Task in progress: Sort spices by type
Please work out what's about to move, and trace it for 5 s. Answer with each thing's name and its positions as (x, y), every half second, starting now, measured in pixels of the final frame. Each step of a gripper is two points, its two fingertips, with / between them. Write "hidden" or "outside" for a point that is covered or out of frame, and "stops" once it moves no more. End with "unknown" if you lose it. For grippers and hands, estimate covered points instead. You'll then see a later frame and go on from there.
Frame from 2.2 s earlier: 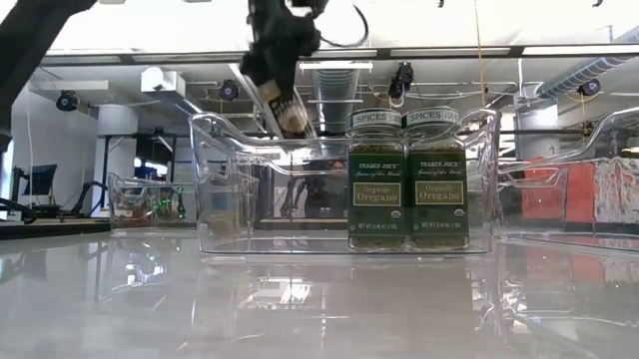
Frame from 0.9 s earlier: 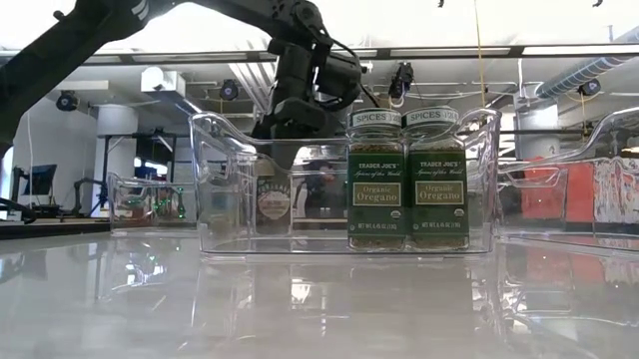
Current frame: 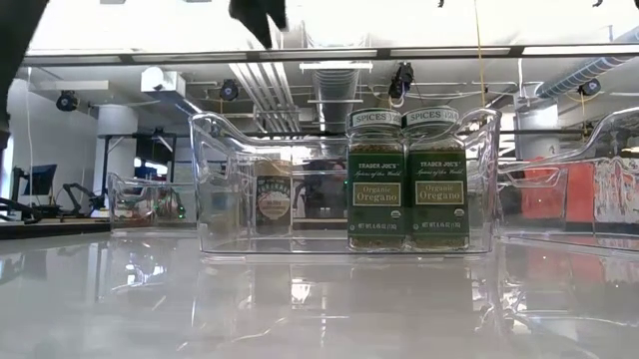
furikake jar with gold lid: (273, 197) (273, 197) (273, 197) (273, 197) (275, 188) (281, 165) (286, 142) (350, 120) (452, 98) (554, 76) (604, 98)
robot's left gripper: (270, 47)/(281, 29) outside outside outside outside outside outside outside outside outside (208, 7)/outside
robot's right gripper: outside outside/(328, 12) (276, 123)/(279, 131) (262, 162)/(268, 165) (265, 179)/(269, 178) (266, 190)/(268, 191) (274, 157)/(276, 161) (310, 54)/(306, 69) outside outside/(546, 30) (613, 76)/(585, 100)

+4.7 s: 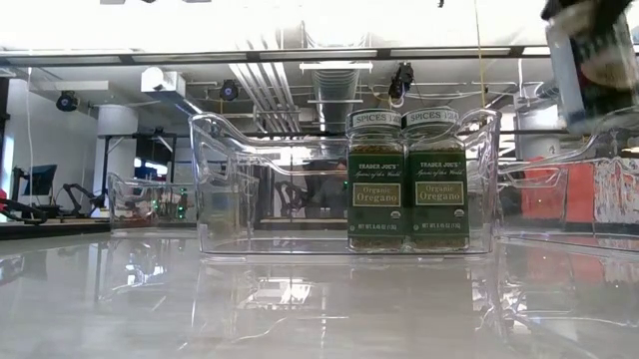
furikake jar with gold lid: (595, 68) (607, 113) (611, 141) (623, 164) (621, 177) stops
robot's left gripper: outside outside outside (194, 7)/outside (194, 7)/outside (194, 7)/outside (194, 8)/outside (213, 31)/outside (183, 38)/outside outside outside
robot's right gripper: (601, 46)/(573, 70) (626, 96)/(590, 120) (628, 121)/(587, 139) outside/(604, 159) outside/(606, 180) outside/(606, 163) outside/(600, 117) (610, 7)/(552, 52) outside/(539, 39) (509, 16)/(504, 50) (388, 15)/(396, 42)

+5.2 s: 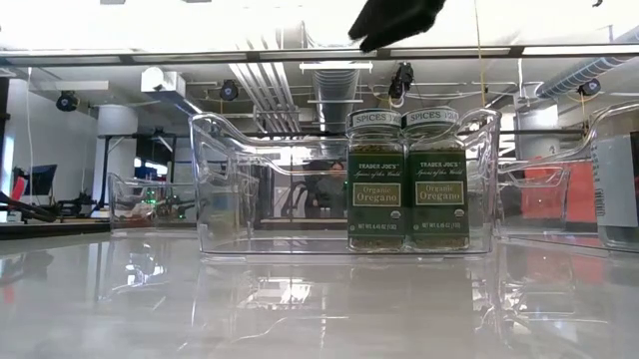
robot's left gripper: outside outside outside outside outside outside outside outside outside outside (90, 84)/(44, 53)
robot's right gripper: (349, 50)/(361, 59) (312, 39)/(335, 52) (299, 44)/(327, 55) (302, 42)/(329, 53) (300, 38)/(328, 49) (296, 23)/(325, 38) (296, 28)/(325, 42) (296, 30)/(325, 43) (296, 30)/(326, 44) (312, 4)/(338, 24) (416, 13)/(412, 23)

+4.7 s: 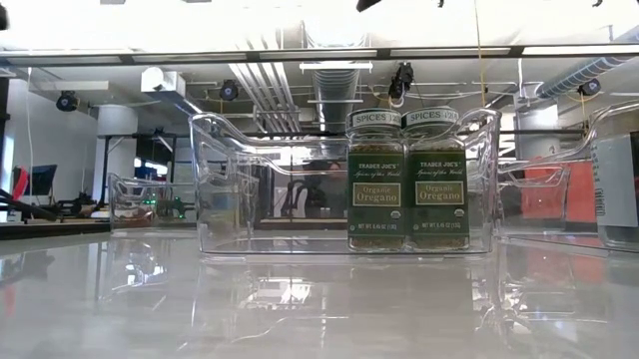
furikake jar with gold lid: hidden (143, 80) (189, 110) (237, 142) (277, 158) (293, 164) stops
robot's left gripper: outside (146, 91)/(109, 57) (218, 91)/(214, 50) (229, 121)/(245, 83) (270, 133)/(303, 103) (277, 100)/(311, 52) (212, 72)/(199, 50) (90, 104)/outside (53, 142)/outside (43, 148)/outside (43, 149)/outside
robot's right gripper: (338, 4)/(356, 18) outside/(444, 13) outside/(479, 2) outside/(466, 22) outside/(484, 4) outside outside outside/(347, 28) outside/(295, 63) (252, 42)/(300, 94) (251, 100)/(299, 135)

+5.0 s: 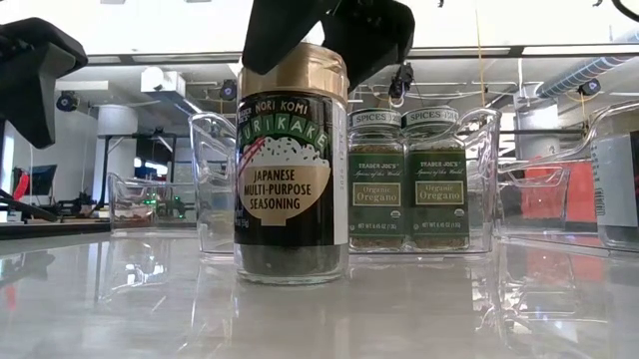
furikake jar with gold lid: (293, 164) (293, 164) (293, 165) (348, 111) (418, 42) (486, 17) (573, 17) (627, 33) hidden hidden hidden
robot's left gripper: (43, 149)/outside (43, 147)/outside (45, 149)/outside (99, 143)/outside (168, 137)/(116, 113) (205, 127)/(166, 101) (216, 158)/(158, 147) (233, 182)/(180, 185) (281, 213)/(247, 225) (265, 221)/(214, 241) (267, 220)/(212, 244)
robot's right gripper: (251, 100)/(299, 135) (257, 125)/(301, 151) (264, 132)/(294, 149) (337, 83)/(341, 98) (413, 9)/(403, 39) outside outside/(555, 8) outside outside outside outside

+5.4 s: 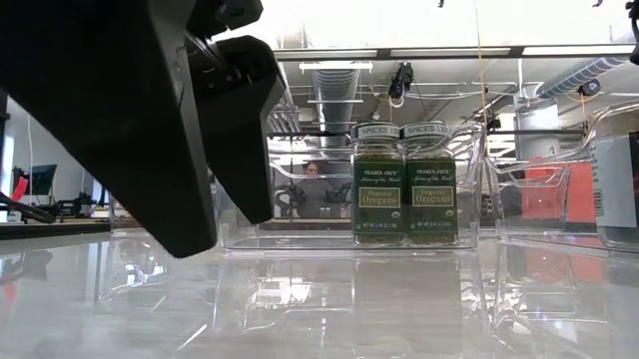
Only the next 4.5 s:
robot's left gripper: (264, 222)/(203, 248) (264, 221)/(204, 249) (259, 220)/(191, 248) (261, 219)/(197, 248) (268, 218)/(209, 250) (238, 192)/(167, 218) (129, 197)/(19, 216) outside outside outside
robot's right gripper: outside outside outside outside outside outside (585, 31)/(556, 54) (411, 24)/(417, 43) (292, 6)/(316, 28) outside/(271, 18)

